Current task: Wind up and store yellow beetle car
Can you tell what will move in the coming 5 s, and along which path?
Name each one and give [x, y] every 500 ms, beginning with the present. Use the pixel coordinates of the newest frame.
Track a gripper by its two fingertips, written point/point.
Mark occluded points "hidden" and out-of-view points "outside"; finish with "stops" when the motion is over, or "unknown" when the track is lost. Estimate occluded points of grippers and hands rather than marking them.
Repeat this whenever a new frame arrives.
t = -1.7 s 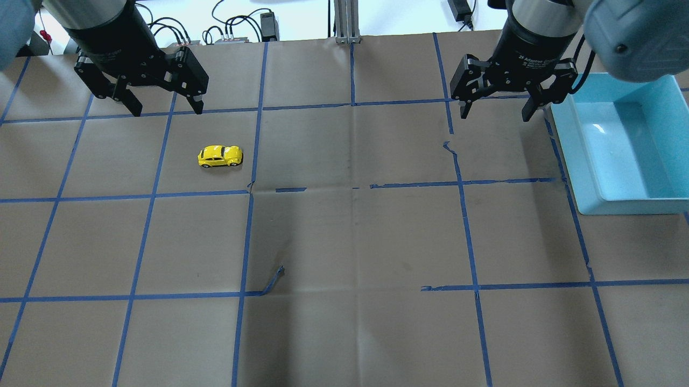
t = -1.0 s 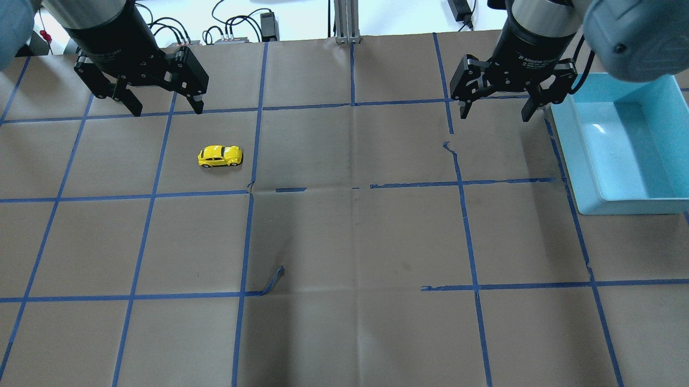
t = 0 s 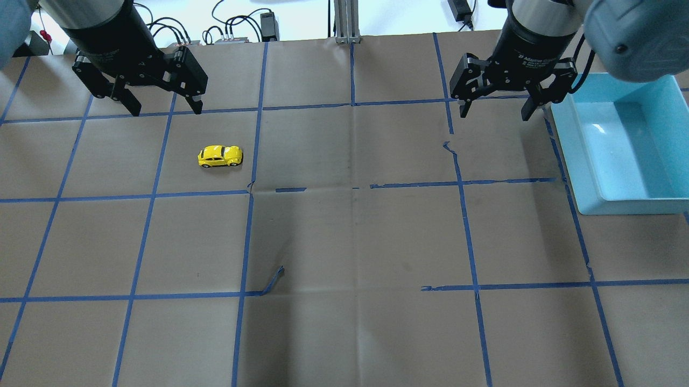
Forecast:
robot's left gripper: [141, 110]/[197, 108] [143, 106]/[192, 118] [158, 123]/[183, 152] [190, 127]/[198, 161] [206, 130]/[206, 163] [214, 133]/[211, 164] [216, 140]/[214, 165] [215, 145]/[214, 157] [218, 141]/[216, 154] [224, 141]/[222, 154] [224, 140]/[222, 153]
robot's right gripper: [465, 113]/[521, 116] [464, 113]/[520, 116] [461, 113]/[517, 114] [450, 112]/[505, 111] [449, 114]/[504, 115] [454, 115]/[508, 116] [454, 117]/[509, 118] stops

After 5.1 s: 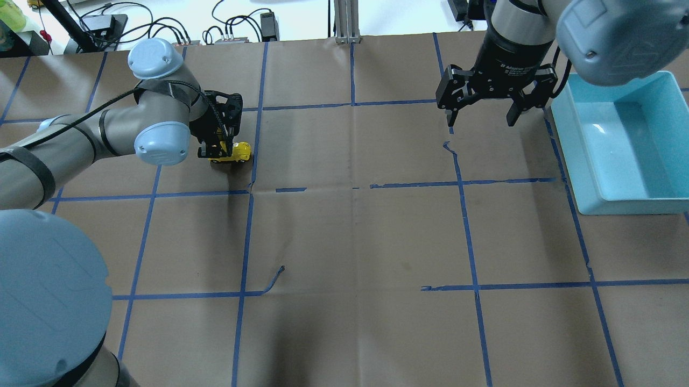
yellow beetle toy car: [230, 153] [229, 155] [228, 156] [226, 157] [224, 157] [222, 156] [221, 156] [220, 156] [218, 156] [215, 157] [211, 157]
robot's left gripper: [224, 140]/[223, 153] [223, 141]/[221, 154] [223, 144]/[221, 157] [221, 144]/[219, 157] [218, 143]/[217, 156] [217, 144]/[215, 156] [216, 143]/[214, 156] [215, 142]/[213, 155] [215, 143]/[213, 155] [209, 144]/[207, 157] [207, 145]/[205, 158]

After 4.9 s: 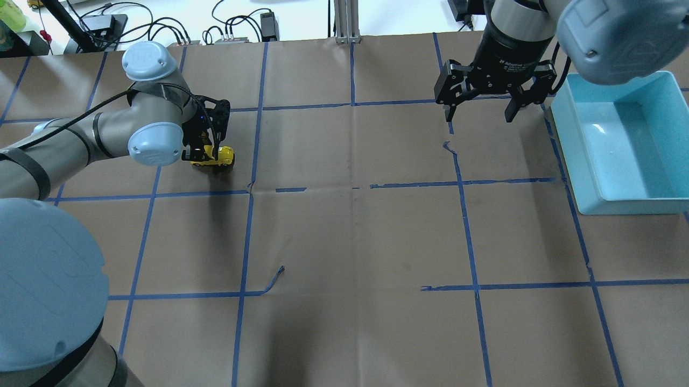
yellow beetle toy car: [212, 157] [207, 157] [202, 158] [199, 158] [196, 158] [192, 159] [187, 160] [185, 160] [190, 160] [246, 159] [357, 156]
robot's left gripper: [208, 145]/[205, 158] [202, 146]/[199, 158] [196, 146]/[194, 159] [194, 146]/[192, 159] [190, 147]/[187, 159] [189, 147]/[187, 159] [184, 148]/[181, 160] [179, 148]/[176, 161] [179, 143]/[176, 160] [182, 123]/[187, 156] [167, 112]/[204, 130]

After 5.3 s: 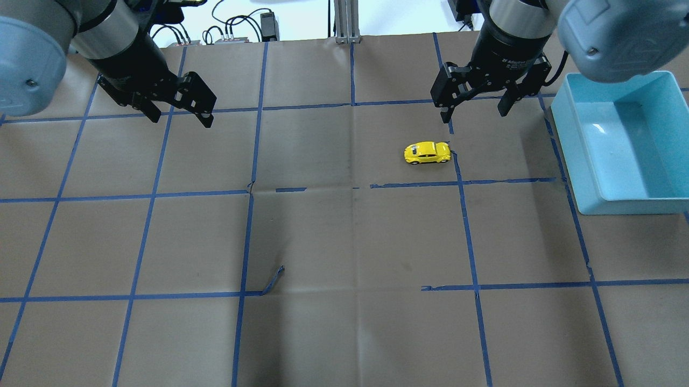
yellow beetle toy car: [427, 153] [460, 151] [465, 151] [467, 151] [468, 151] [468, 151] [468, 151] [469, 148] [477, 136] [541, 92] [614, 92]
robot's right gripper: [447, 118]/[499, 112] [458, 133]/[492, 104] [497, 139]/[510, 104] [503, 127]/[505, 89] [485, 143]/[477, 110] [471, 157]/[463, 127] [470, 162]/[463, 133] [473, 155]/[470, 140] [484, 129]/[480, 113] [547, 93]/[545, 77] [619, 94]/[628, 81]

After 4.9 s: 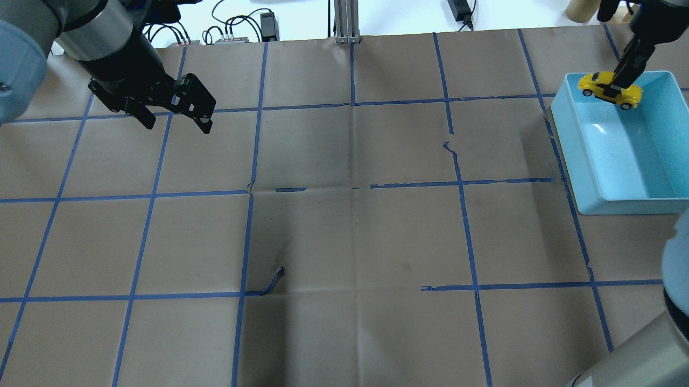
yellow beetle toy car: [609, 90] [643, 102] [642, 122] [636, 142] [629, 151] [621, 159] stops
robot's right gripper: [612, 93]/[618, 80] [642, 98]/[661, 93] [635, 116]/[656, 119] [629, 138]/[649, 139] [620, 154]/[639, 154] [623, 145]/[654, 145] [645, 118]/outside [623, 76]/[680, 82] [514, 55]/[571, 65] [469, 73]/[525, 81] [449, 79]/[505, 87]

